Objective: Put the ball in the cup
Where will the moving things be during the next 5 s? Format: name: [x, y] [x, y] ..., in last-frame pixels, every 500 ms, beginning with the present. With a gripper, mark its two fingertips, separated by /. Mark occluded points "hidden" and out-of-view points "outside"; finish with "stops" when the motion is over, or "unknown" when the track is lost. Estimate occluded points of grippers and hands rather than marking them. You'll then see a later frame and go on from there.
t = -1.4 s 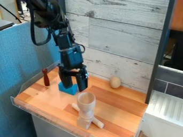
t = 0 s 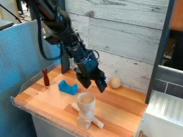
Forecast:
wooden ball: [115, 82] [115, 82] [115, 82] [115, 82] [116, 83] [113, 83] [108, 82] [103, 81] [99, 81] [94, 83] [87, 86]
black robot gripper: [87, 88]/[102, 92] [94, 84]/[110, 88] [101, 82]/[117, 87] [105, 84]/[121, 89] [107, 85]/[122, 90] [105, 84]/[120, 89] [100, 84]/[115, 89] [95, 84]/[110, 88] [91, 84]/[107, 89] [86, 85]/[101, 91] [80, 88]/[94, 94]

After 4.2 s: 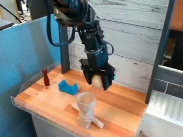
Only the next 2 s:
wooden ball: [98, 82] [91, 84] [85, 87] [84, 89] [86, 90]
black robot gripper: [90, 84]/[106, 90] [84, 86]/[99, 92] [77, 88]/[92, 95] [76, 91]/[91, 98] [79, 91]/[94, 98]

